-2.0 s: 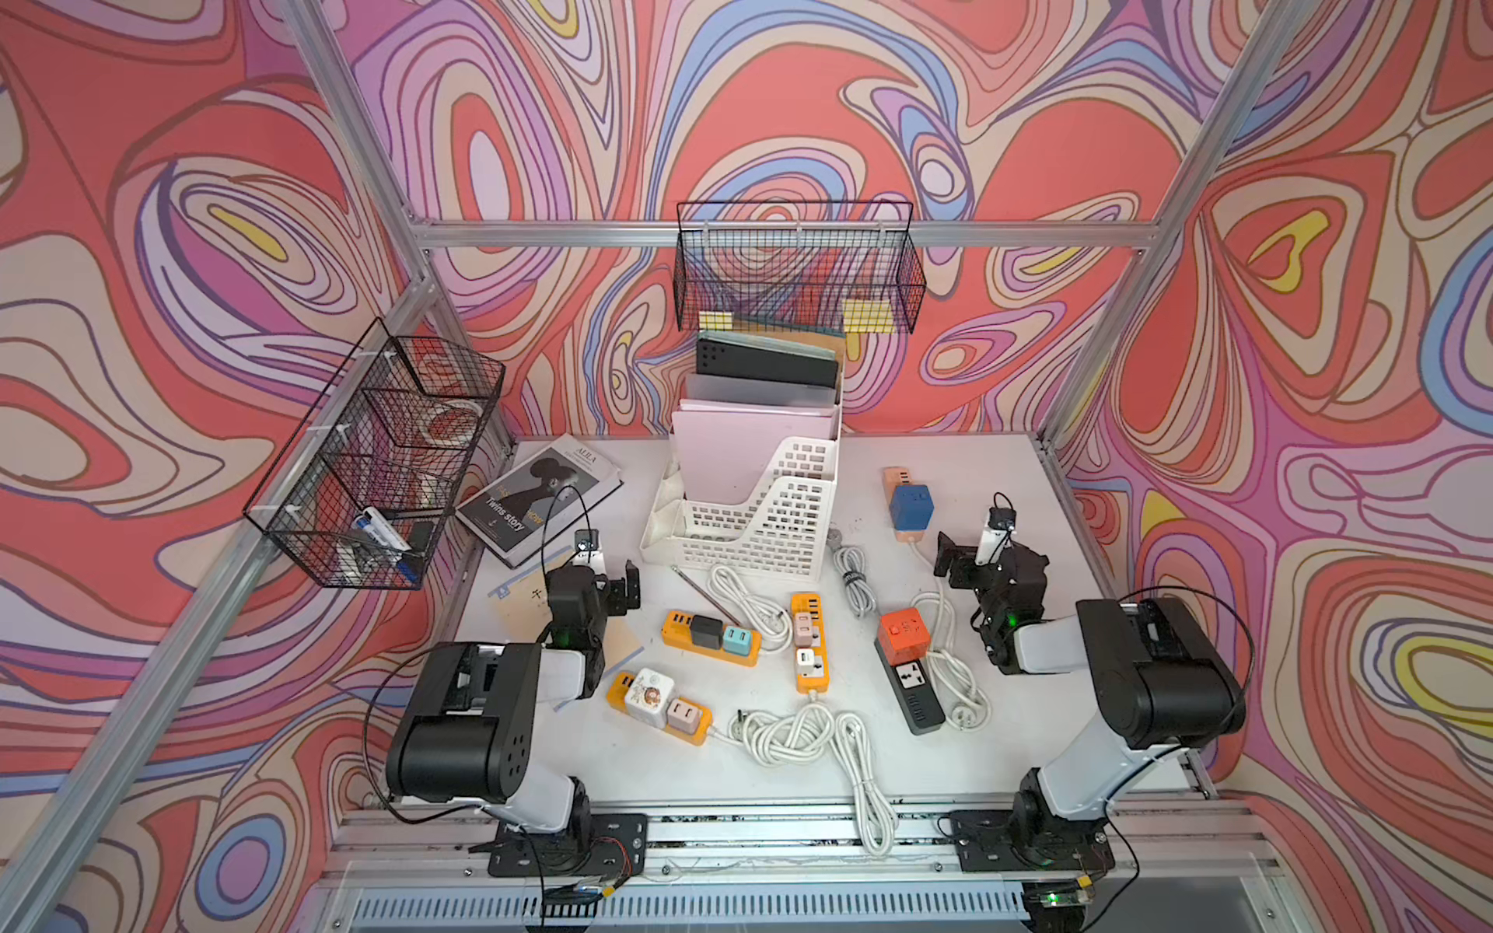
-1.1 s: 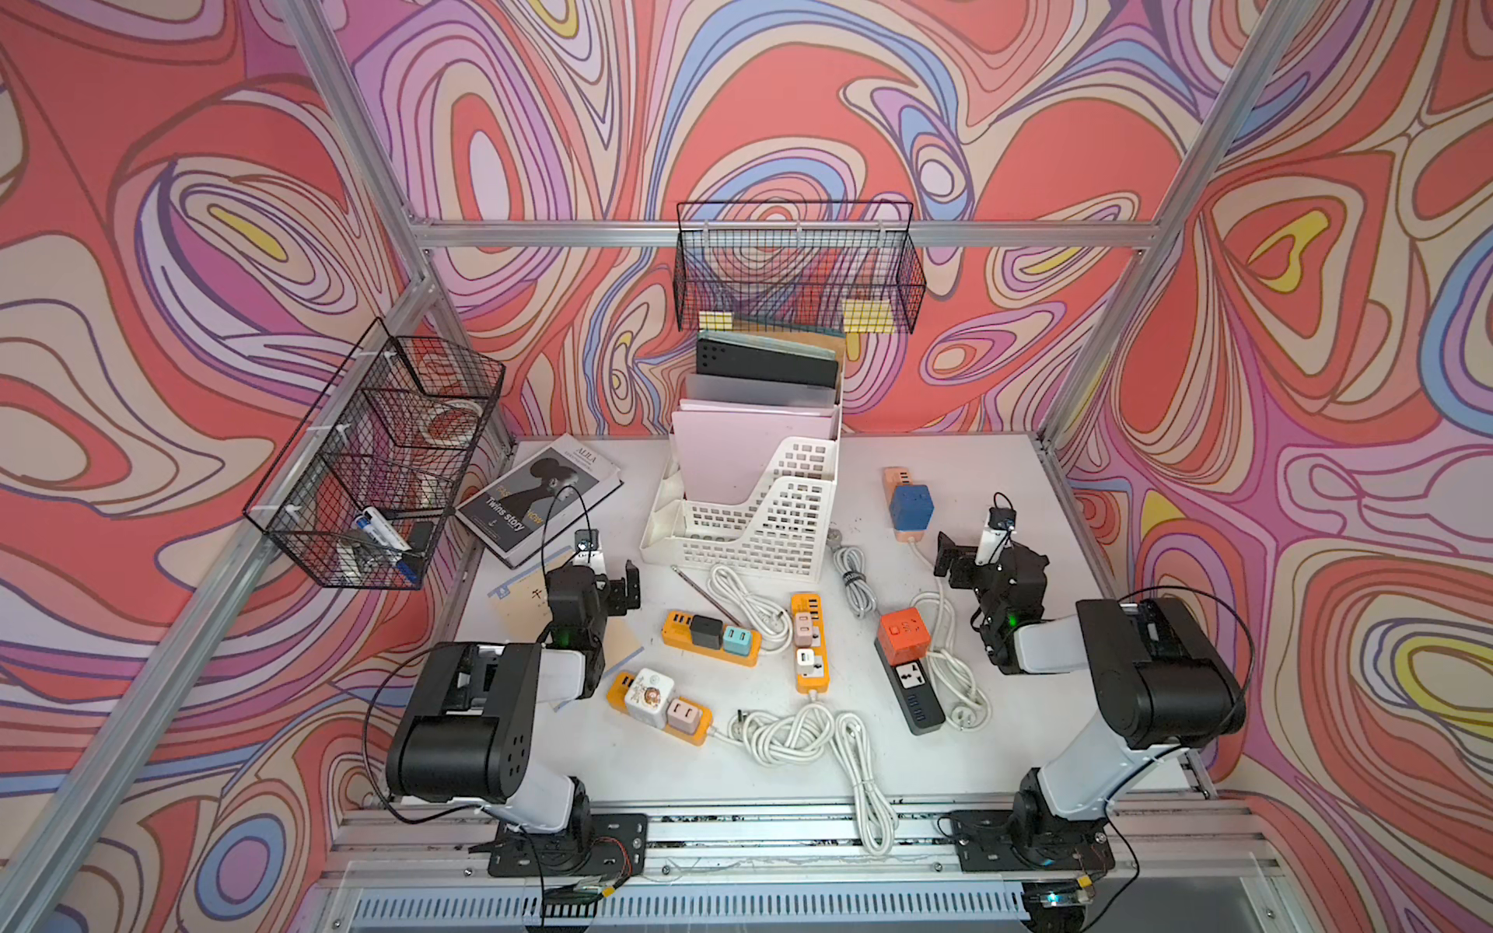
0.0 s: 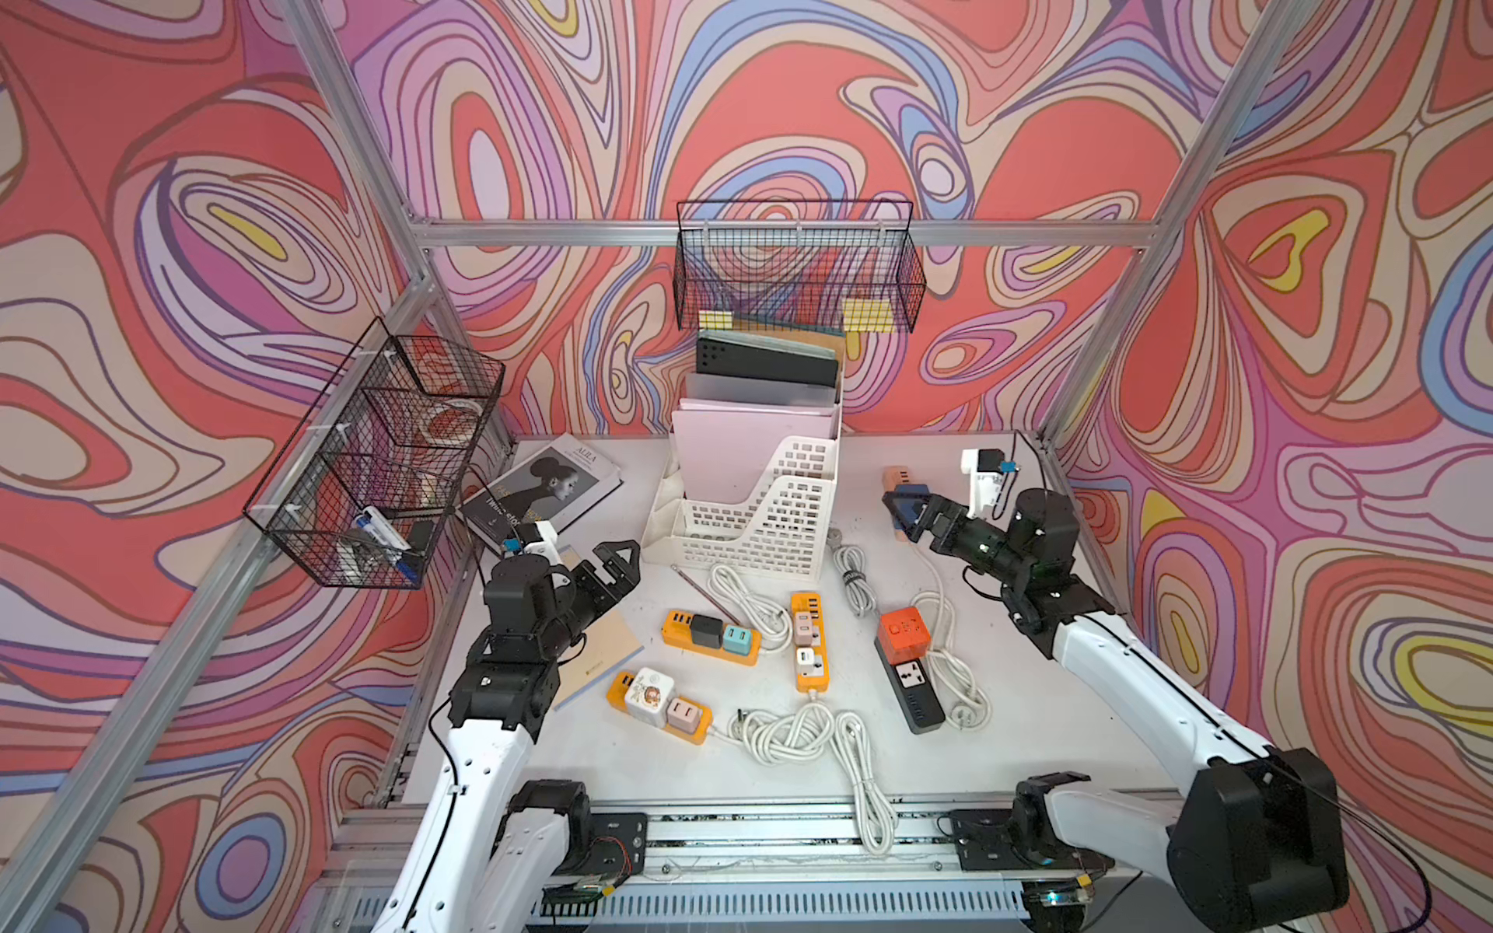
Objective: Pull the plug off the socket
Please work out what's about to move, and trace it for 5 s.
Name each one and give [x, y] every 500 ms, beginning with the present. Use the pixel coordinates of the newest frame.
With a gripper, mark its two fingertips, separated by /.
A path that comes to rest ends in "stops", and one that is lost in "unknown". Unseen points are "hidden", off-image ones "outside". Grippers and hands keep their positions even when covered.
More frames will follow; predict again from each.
pink plug adapter: [683, 714] [683, 714] [683, 714] [683, 714] [682, 714] [683, 712] [683, 706] [715, 661] [745, 600] [672, 622] [595, 662]
robot's left gripper: [599, 578]/[637, 546] [601, 687]/[629, 636] [601, 729]/[631, 674] [608, 726]/[635, 672] [625, 729]/[644, 687] [642, 718]/[654, 688] [643, 713]/[654, 689] [643, 707]/[657, 678] [622, 645]/[650, 615] [536, 627]/[591, 597] [486, 644]/[548, 611]
robot's right gripper: [884, 497]/[912, 506] [731, 682]/[757, 634] [671, 748]/[706, 688] [677, 733]/[702, 690] [671, 732]/[684, 706] [672, 726]/[680, 710] [673, 719]/[681, 704] [682, 687]/[692, 672] [743, 595]/[753, 591] [662, 606]/[671, 605] [582, 658]/[592, 655]

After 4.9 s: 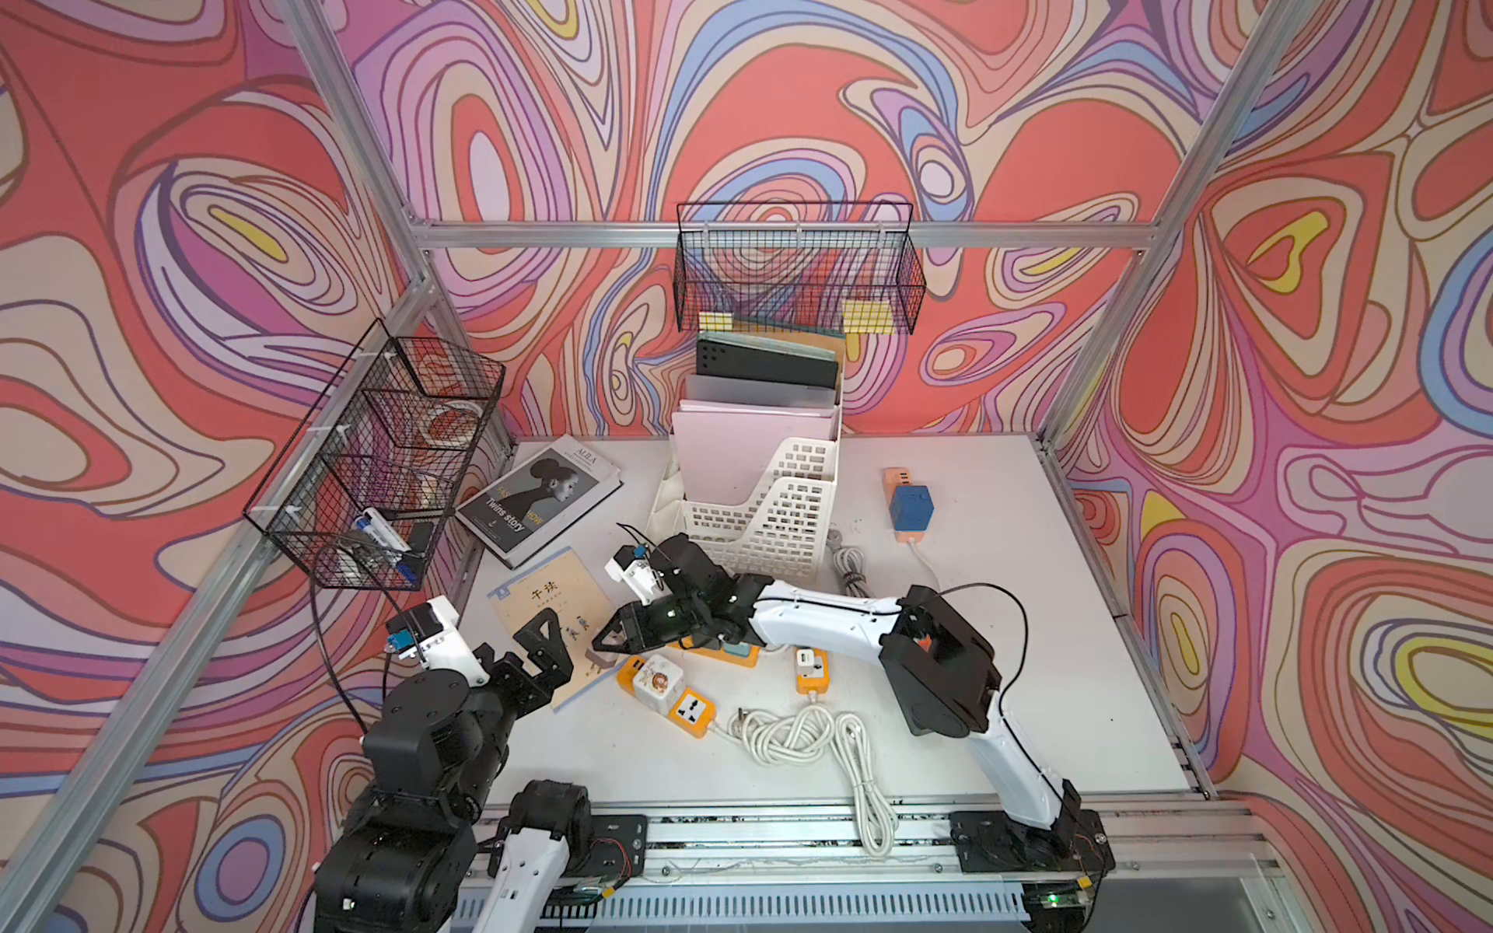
pink plug adapter: [602, 648] [570, 716] [576, 744] [576, 744] [576, 744] hidden hidden hidden hidden [576, 744] [576, 744]
robot's left gripper: [491, 643]/[553, 610] [482, 649]/[545, 615] [490, 651]/[552, 618] [509, 656]/[562, 624] [601, 680]/[632, 642] [612, 713]/[643, 667] [614, 722]/[652, 679] [614, 727]/[657, 685] [607, 731]/[653, 680] [639, 720]/[684, 671] [650, 716]/[685, 680]
robot's right gripper: [594, 645]/[604, 643] [562, 709]/[573, 704] [565, 725]/[582, 713] [596, 673]/[613, 656] [700, 641]/[719, 630] [707, 644]/[725, 637] [707, 643]/[725, 636] [721, 651]/[739, 647] [714, 640]/[730, 636] stops

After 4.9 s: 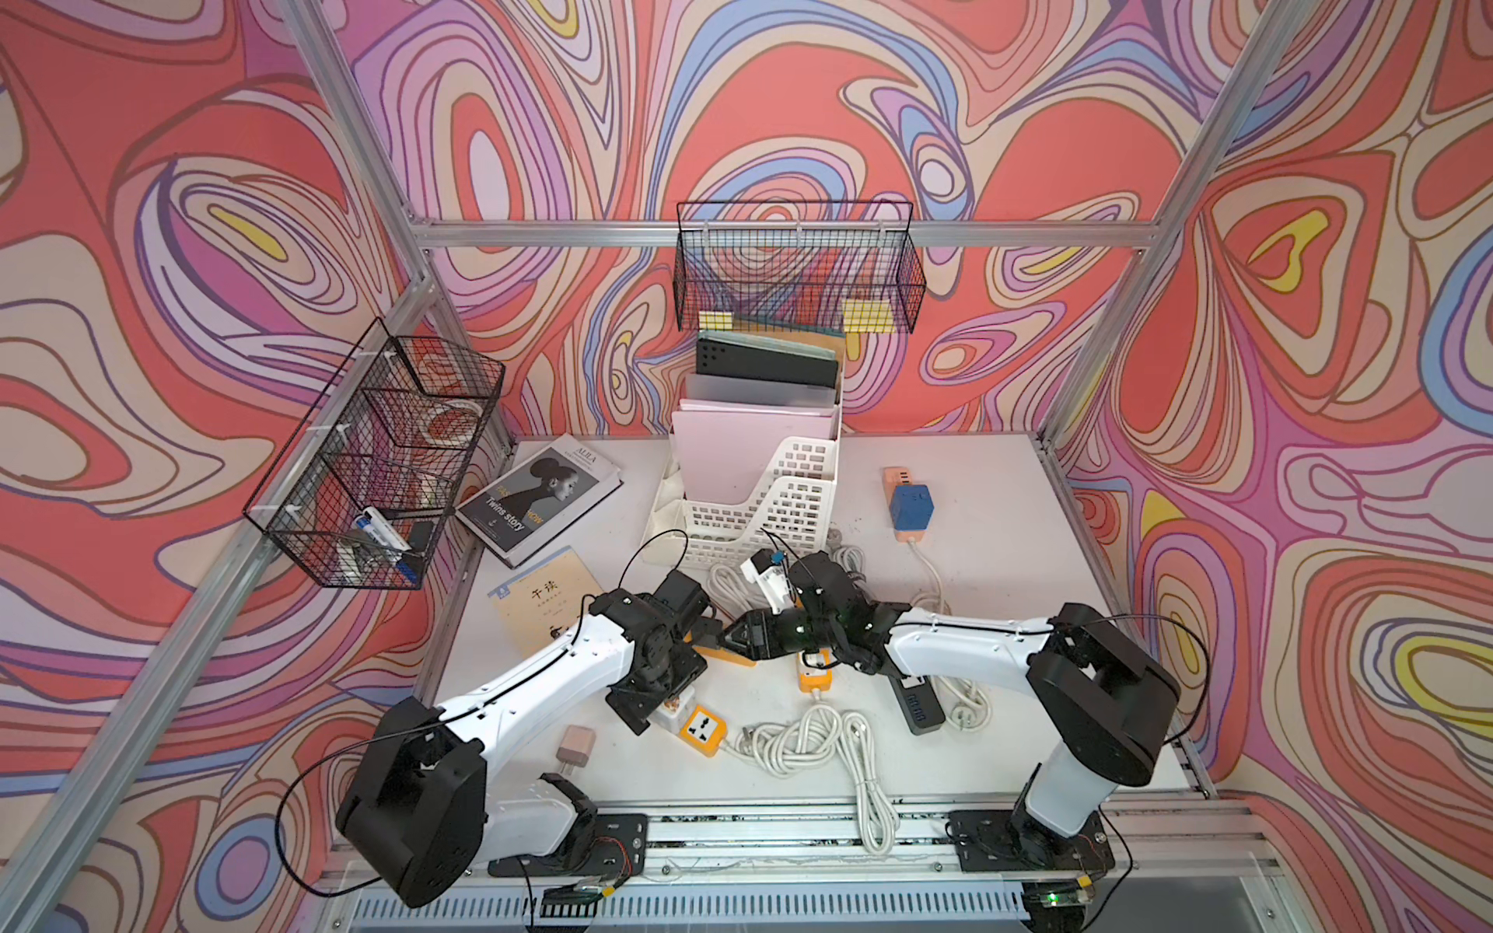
orange power strip: [676, 711] [683, 711] [693, 697] [700, 689] [701, 690] [705, 688] [716, 683] [710, 694] stops
white cube adapter: [669, 697] [672, 697] [674, 692] [676, 690] [673, 692] [667, 697] [649, 693] [652, 624] [652, 580] [649, 586] [646, 602]
robot's left gripper: [646, 720]/[687, 679] [653, 711]/[682, 681] [653, 699]/[682, 672] [667, 688]/[695, 663] [661, 695]/[688, 668] [651, 703]/[680, 674] [629, 690]/[665, 665] [626, 625]/[657, 601] [633, 582]/[660, 560] [626, 580]/[659, 554] [615, 580]/[657, 549]
robot's right gripper: [717, 640]/[731, 637] [714, 643]/[727, 641] [707, 690]/[726, 686] [711, 707]/[721, 704] [710, 709]/[719, 707] [715, 709]/[725, 705] [723, 706]/[734, 703] [716, 727]/[729, 720] [724, 692]/[748, 674] [796, 630]/[837, 605] [783, 625]/[828, 604]

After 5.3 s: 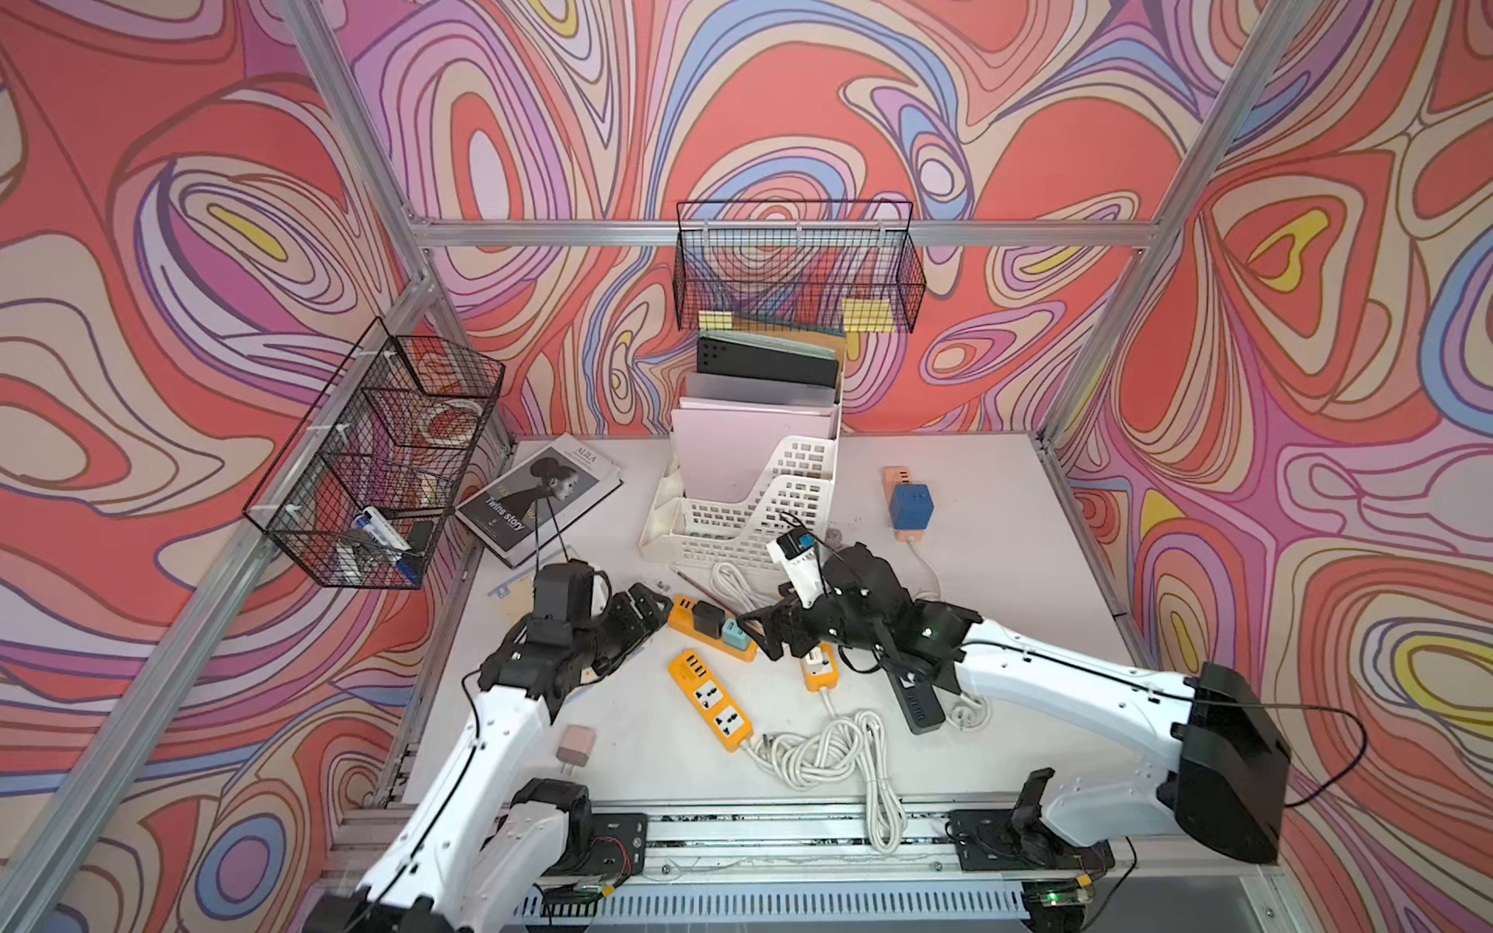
teal plug adapter: [737, 632] hidden hidden hidden [751, 642] [749, 637] [751, 633] [761, 622] [763, 653] [771, 696] [778, 709]
black plug adapter: [709, 618] [709, 618] [709, 618] [719, 622] [730, 623] [726, 618] [719, 620] [719, 620] [726, 596] stops
small white cord bundle: [749, 604] hidden hidden hidden [774, 632] [775, 635] [772, 637] [772, 639] [778, 622] stops
robot's left gripper: [638, 635]/[671, 603] [659, 690]/[673, 655] [661, 698]/[676, 659] [666, 678]/[677, 637] [685, 625]/[696, 584] [697, 637]/[711, 607] [693, 628]/[702, 614] [690, 628]/[701, 615] [704, 593]/[712, 581] stops
robot's right gripper: [739, 622]/[778, 593] [719, 643]/[747, 612] [726, 642]/[741, 623] [735, 647]/[744, 637] [746, 646]/[756, 638] [736, 643]/[745, 637] [733, 642]/[742, 638] [765, 616]/[773, 612] [756, 643]/[762, 639] [769, 694]/[779, 688] [771, 701]/[792, 690]

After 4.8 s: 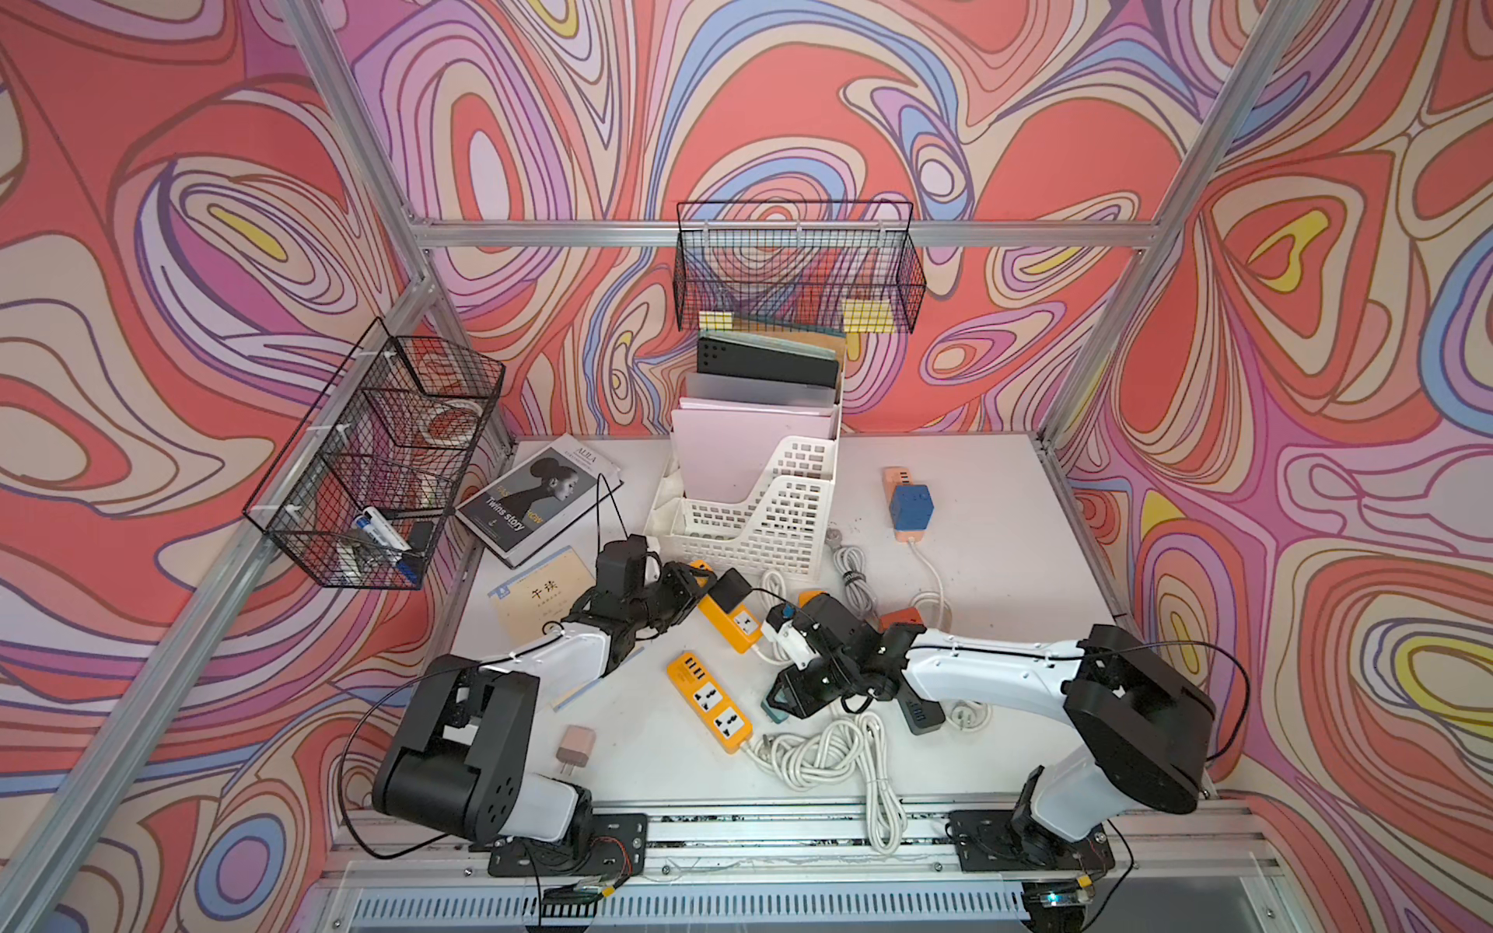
orange power strip: [725, 606] [734, 615] [742, 623] [745, 626] [746, 627] [737, 625] [735, 623] [726, 636] stops
black plug adapter: [730, 590] [740, 601] [749, 611] [752, 612] [759, 612] [795, 600] [793, 603] [765, 621] [672, 683] [641, 710] [632, 723]
robot's left gripper: [706, 588]/[715, 577] [711, 590]/[722, 581] [727, 598]/[739, 591] [728, 601]/[740, 593] [729, 602]/[742, 594] [720, 602]/[733, 593] [711, 595]/[733, 576] [661, 581]/[699, 561] [580, 628]/[625, 608] [548, 647]/[596, 626] [583, 646]/[626, 629]
robot's right gripper: [770, 703]/[781, 696] [781, 664]/[804, 650] [755, 607]/[775, 605] [735, 611]/[747, 608] [740, 614]/[751, 610] [781, 591]/[791, 589] [782, 597]/[791, 595] [761, 608]/[768, 608] [641, 686]/[650, 682] [612, 718]/[631, 710] [677, 662]/[702, 646]

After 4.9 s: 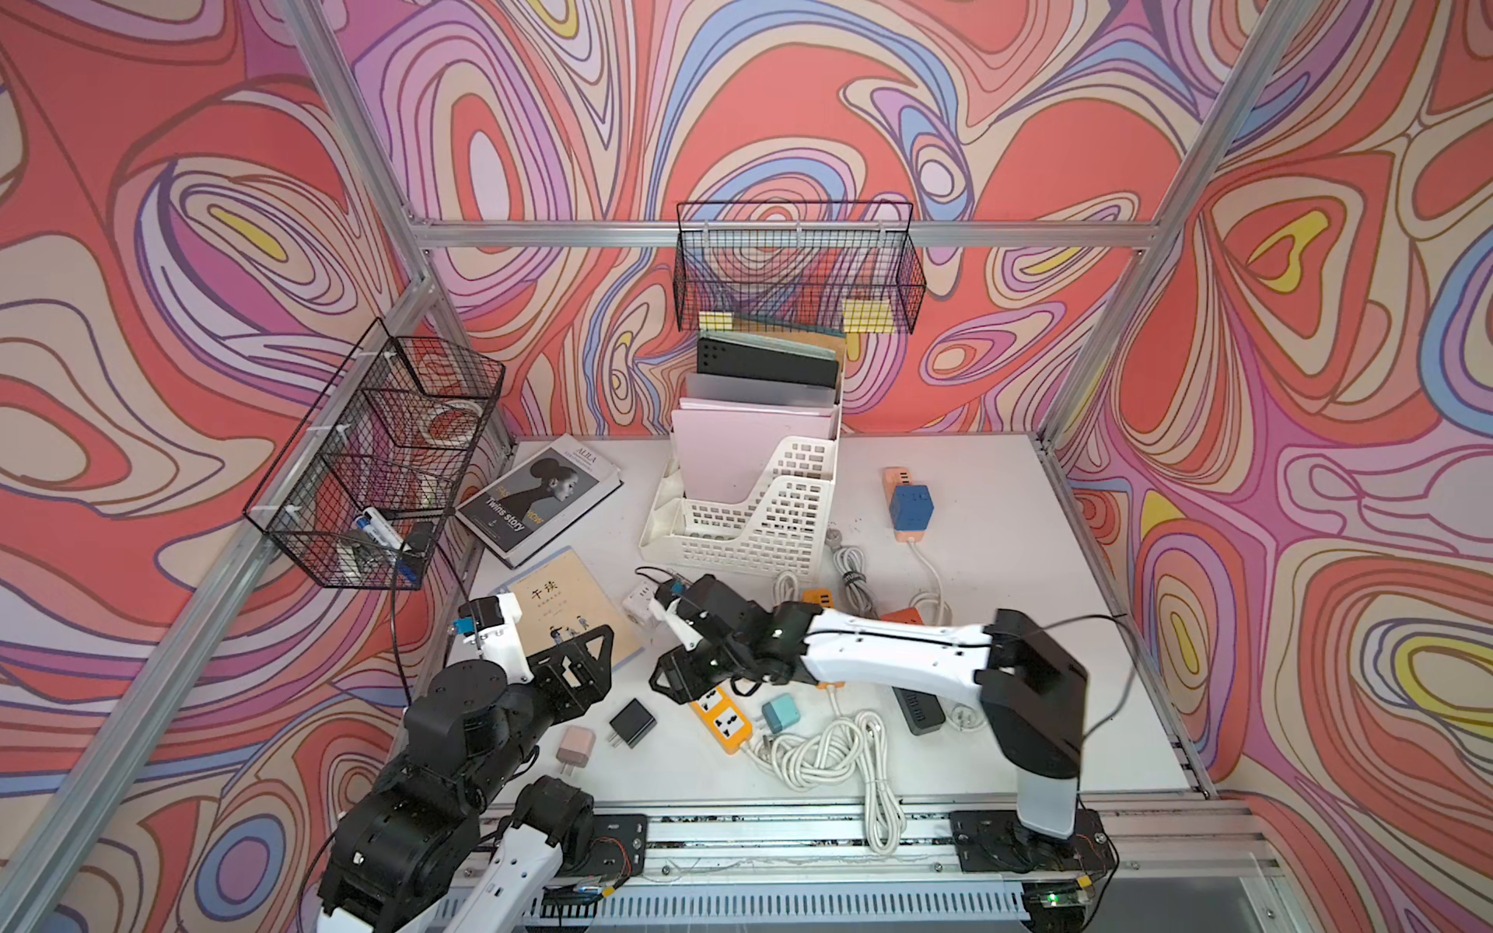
orange power strip with pale plug: [824, 637] [824, 637] [824, 637] [824, 637] [824, 637] [824, 637] [824, 637] [824, 637] [824, 637] [814, 645] [799, 654]
robot's left gripper: [564, 648]/[611, 628] [676, 653]/[699, 630] [737, 676]/[769, 660] [734, 671]/[770, 656] [702, 658]/[749, 648] [691, 665]/[743, 653] [706, 655]/[753, 634] [716, 657]/[759, 634] [738, 655]/[776, 634] [762, 639]/[792, 615] [778, 625]/[803, 604]
robot's right gripper: [652, 685]/[676, 670] [775, 639]/[805, 631] [824, 630]/[856, 627] [831, 640]/[860, 640] [790, 630]/[820, 632] [781, 632]/[815, 630] [811, 649]/[845, 649] [811, 652]/[832, 650] [814, 654]/[829, 652] [815, 664]/[828, 662] [801, 669]/[812, 666]

